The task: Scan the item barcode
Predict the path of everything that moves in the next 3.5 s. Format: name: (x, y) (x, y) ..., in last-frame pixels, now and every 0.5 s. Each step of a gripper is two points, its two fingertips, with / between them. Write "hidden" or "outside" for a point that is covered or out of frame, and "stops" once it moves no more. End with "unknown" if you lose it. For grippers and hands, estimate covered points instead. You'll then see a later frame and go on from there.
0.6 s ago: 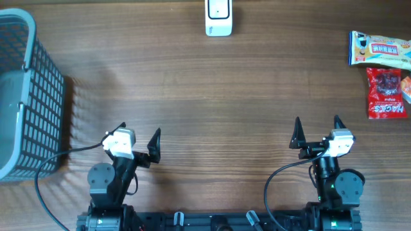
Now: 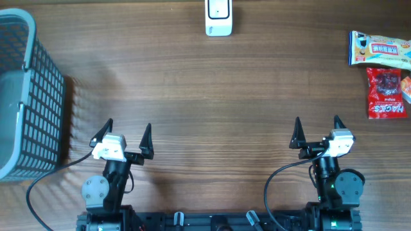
robot's left gripper: (113, 120)/(146, 124) (100, 124)/(135, 122) (99, 124)/(134, 122) (94, 126)/(129, 121) stops

